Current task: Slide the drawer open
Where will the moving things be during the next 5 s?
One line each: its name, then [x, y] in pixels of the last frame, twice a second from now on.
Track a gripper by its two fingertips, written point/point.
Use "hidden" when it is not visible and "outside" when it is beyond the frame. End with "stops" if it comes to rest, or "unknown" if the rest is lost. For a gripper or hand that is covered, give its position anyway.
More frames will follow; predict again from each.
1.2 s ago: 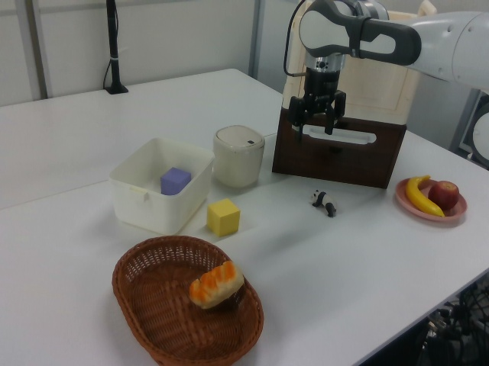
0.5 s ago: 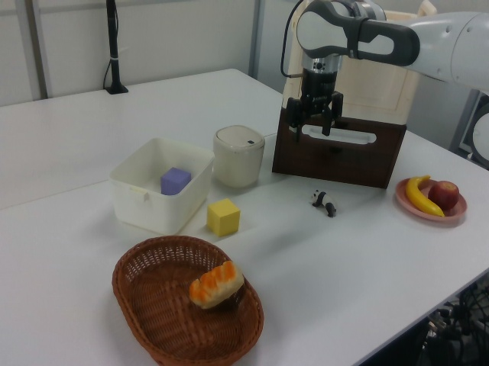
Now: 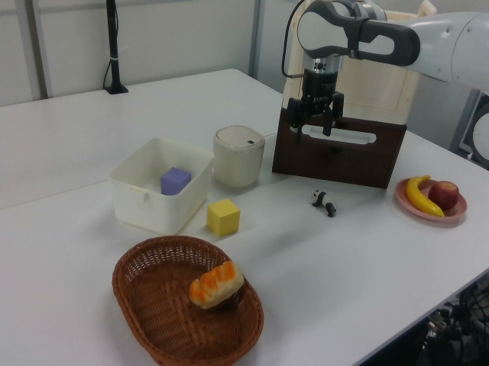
gripper: [326, 135]/[298, 141] [328, 137]/[299, 143] [328, 139]/[300, 145] [327, 142]/[300, 148] [324, 142]/[300, 147] [331, 133]/[311, 142] [337, 128]/[322, 140] [342, 117]/[332, 136] [341, 123]/[331, 142] [332, 134]/[324, 154] [328, 140]/[322, 153]

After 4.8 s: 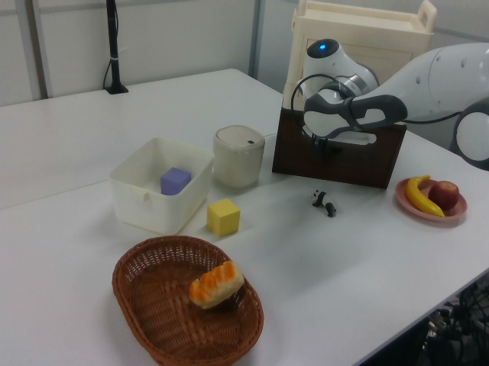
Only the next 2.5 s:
dark brown drawer with white handle: [340, 136] [341, 138] [341, 142] [341, 145] stops
gripper: [329, 137]/[321, 156] [328, 142]/[325, 151] [329, 149]/[327, 158] [328, 155]/[327, 164] [329, 146]/[326, 159] [331, 138]/[324, 152]

